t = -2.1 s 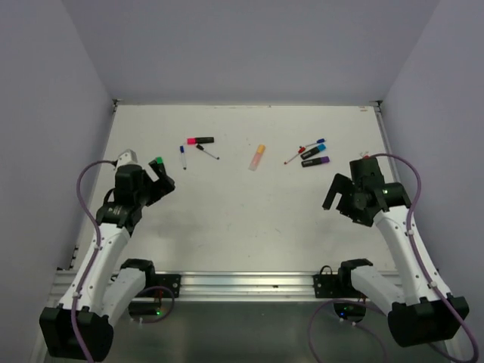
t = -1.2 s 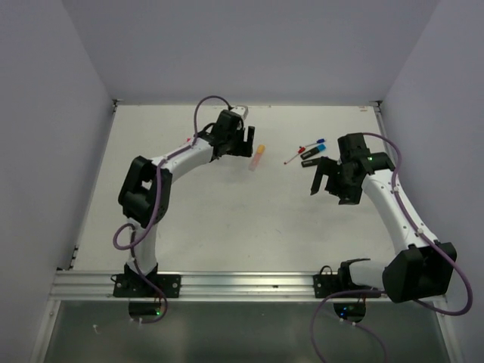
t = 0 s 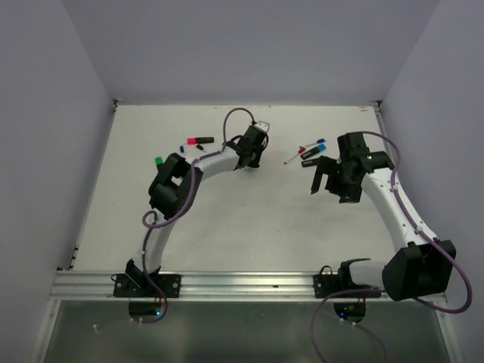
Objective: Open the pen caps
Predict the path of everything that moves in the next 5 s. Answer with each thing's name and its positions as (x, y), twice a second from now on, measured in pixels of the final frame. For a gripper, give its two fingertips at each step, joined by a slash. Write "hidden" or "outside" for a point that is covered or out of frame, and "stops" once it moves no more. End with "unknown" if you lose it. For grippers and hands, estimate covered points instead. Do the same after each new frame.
orange highlighter body: hidden hidden (256, 161) (255, 166) (254, 166) (249, 168) (241, 171) (233, 182) (233, 208) (240, 226) (242, 229)
orange highlighter cap: hidden (257, 154) (261, 151) (262, 157) (261, 157) (255, 157) (246, 159) (259, 161) (261, 176) (255, 185) (252, 189)
robot's left gripper: (251, 161)/(256, 162) (249, 169)/(250, 169) (253, 169)/(255, 170) (255, 170)/(257, 170) (254, 168)/(256, 168) (248, 174)/(250, 174) (240, 173)/(242, 173) (230, 182)/(232, 182) (231, 215)/(233, 215) (243, 232)/(245, 232) (235, 235)/(249, 233)
robot's right gripper: (313, 192)/(339, 200) (291, 170)/(313, 180) (259, 154)/(273, 165) (255, 150)/(265, 158) (257, 153)/(260, 156) (250, 156)/(253, 158) (243, 154)/(246, 156) (256, 167)/(261, 168) (260, 174)/(264, 175) (248, 191)/(253, 191) (245, 193)/(262, 195)

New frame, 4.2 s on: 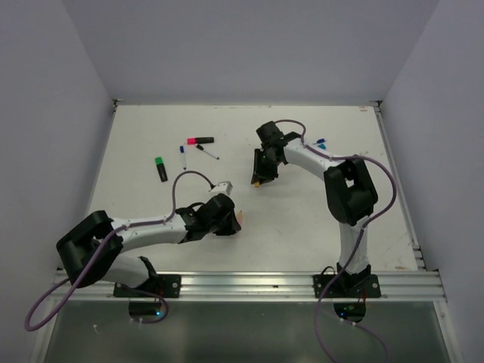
orange highlighter body: (238, 224) (241, 227) (243, 230) stops
orange highlighter cap: (257, 182) (254, 186) (250, 191) stops
thin white pen with red tip: hidden hidden hidden (293, 157) (293, 157) (289, 157) (279, 162) (261, 168) (256, 170) (255, 173) (254, 177)
small red pen cap: hidden hidden hidden (302, 150) (302, 150) hidden hidden hidden hidden hidden (253, 164)
thin white pen with blue tip: (311, 144) (311, 144) (311, 144) (311, 144) hidden hidden (315, 123) stops
small dark blue pen cap: (321, 141) hidden hidden hidden hidden hidden hidden hidden hidden hidden (307, 128)
robot's left gripper: (236, 227)/(239, 227) (243, 234)/(248, 233) (226, 233)/(247, 232) (235, 199)/(257, 203) (226, 189)/(248, 193) (222, 179)/(242, 181) (233, 160)/(252, 158) (246, 164)/(263, 160) (250, 165)/(264, 161) (250, 166)/(263, 161) (238, 159)/(250, 154)
robot's right gripper: (253, 182)/(258, 183) (247, 193)/(256, 194) (249, 173)/(267, 177) (273, 158)/(288, 163) (278, 157)/(291, 162) (288, 160)/(289, 161) (275, 170)/(276, 170) (258, 178)/(258, 178) (255, 176)/(256, 176) (255, 177)/(255, 177) (254, 185)/(254, 185)

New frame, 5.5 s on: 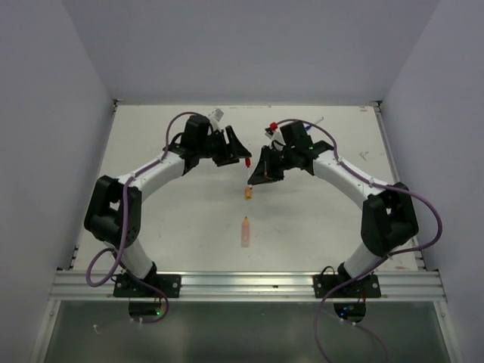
thin white pen with red tip: (250, 175) (245, 174) (245, 168) (259, 196) (270, 216) (270, 223) (266, 225) (261, 226) (255, 225) stops
small red pen cap: (247, 162) (243, 161) (241, 155) (247, 161) (253, 174) (256, 187) (256, 192) stops
robot's left gripper: (240, 160)/(250, 155) (243, 159)/(247, 157) (242, 152)/(244, 151) (241, 154)/(243, 153) (262, 176)/(264, 176) (258, 186)/(260, 186) (255, 190)/(260, 191) (254, 188)/(266, 189) (251, 162)/(269, 162) (230, 147)/(247, 145) (233, 155)/(250, 154)
robot's right gripper: (249, 183)/(250, 183) (245, 181)/(245, 181) (247, 174)/(248, 174) (260, 200)/(261, 200) (269, 224)/(270, 224) (266, 229)/(266, 229) (264, 230)/(266, 230) (261, 229)/(267, 230) (268, 178)/(279, 181) (284, 130)/(299, 138) (288, 124)/(306, 133)

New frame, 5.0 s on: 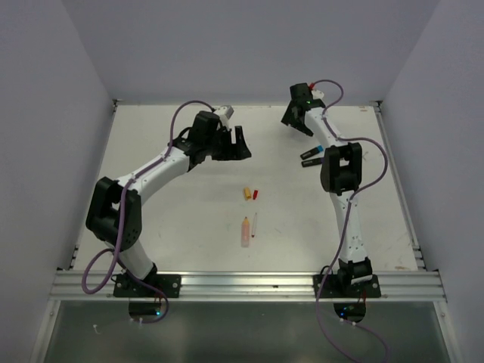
thin white pen with blue tip: hidden hidden hidden hidden (252, 152) (244, 167) (238, 174) (237, 174) hidden (233, 176) (227, 203)
small dark blue pen cap: hidden hidden hidden hidden (255, 165) (249, 179) (244, 186) (242, 185) hidden (243, 200) (259, 195)
robot's left gripper: (233, 155)/(250, 154) (236, 151)/(253, 151) (234, 153)/(251, 152) (229, 156)/(246, 155) (234, 153)/(250, 147) (231, 163)/(246, 156) (228, 170)/(243, 164) (243, 166)/(243, 166) (246, 165)/(247, 165) (237, 155)/(237, 155) (226, 200)/(226, 200)
robot's right gripper: (289, 125)/(307, 133) (299, 124)/(313, 131) (308, 129)/(311, 130) (299, 133)/(301, 135) (253, 163)/(256, 163) (246, 185)/(249, 186) (242, 186)/(245, 186) (238, 181)/(240, 181) (243, 180)/(246, 179) (232, 213)/(233, 213) (257, 184)/(260, 184)

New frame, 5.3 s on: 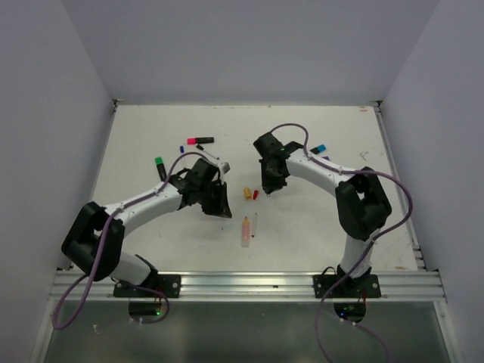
thin white pen with blue tip: (223, 219) (230, 222) (241, 225) stops
black highlighter body with blue tip: (311, 153) (311, 153) (311, 153) (311, 153) (311, 153) (311, 153) (310, 153) (301, 153) (277, 162) (262, 171) (258, 176)
light blue highlighter cap: (321, 147) (321, 147) (321, 147) hidden (321, 147) (321, 147) (319, 146) (308, 145) (282, 152) (266, 160) (263, 164)
robot's left gripper: (230, 215)/(231, 215) (232, 220)/(233, 220) (230, 222)/(240, 222) (226, 214)/(238, 215) (227, 199)/(242, 201) (224, 196)/(239, 199) (223, 193)/(237, 196) (228, 175)/(243, 175) (241, 163)/(254, 162) (251, 176)/(264, 175) (257, 175)/(261, 175)
robot's right gripper: (267, 190)/(269, 190) (263, 191)/(266, 190) (258, 192)/(266, 192) (273, 152)/(287, 156) (304, 140)/(321, 148) (311, 140)/(327, 149) (313, 146)/(322, 151) (311, 145)/(315, 148) (268, 151)/(274, 153) (263, 159)/(269, 162) (257, 163)/(263, 166)

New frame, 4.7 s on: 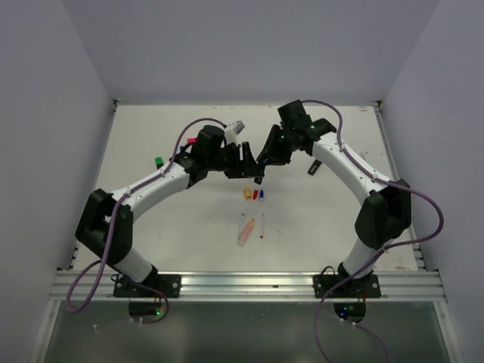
black highlighter body with blue tip: (260, 173) (256, 178) (255, 179) (252, 178) (252, 173) (254, 167) (246, 174) (228, 200) (224, 217) (226, 221) (227, 222)
light blue highlighter cap: (264, 162) (262, 166) (260, 167) (256, 164) (256, 159) (258, 153) (262, 157) (273, 175) (275, 188) (272, 196) (271, 197)
robot's left gripper: (254, 175)/(264, 175) (257, 177)/(257, 177) (255, 176)/(255, 176) (252, 176)/(252, 176) (248, 175)/(256, 173) (254, 171)/(254, 171) (253, 174)/(254, 174) (226, 204)/(226, 204) (227, 220)/(227, 220) (224, 223)/(231, 223) (216, 223)/(229, 223)
robot's right gripper: (259, 160)/(265, 162) (257, 164)/(263, 167) (253, 163)/(261, 167) (248, 163)/(253, 165) (245, 158)/(250, 161) (249, 153)/(254, 157) (255, 155)/(262, 156) (271, 174)/(278, 175) (271, 189)/(277, 190) (268, 198)/(277, 199) (260, 182)/(279, 185)

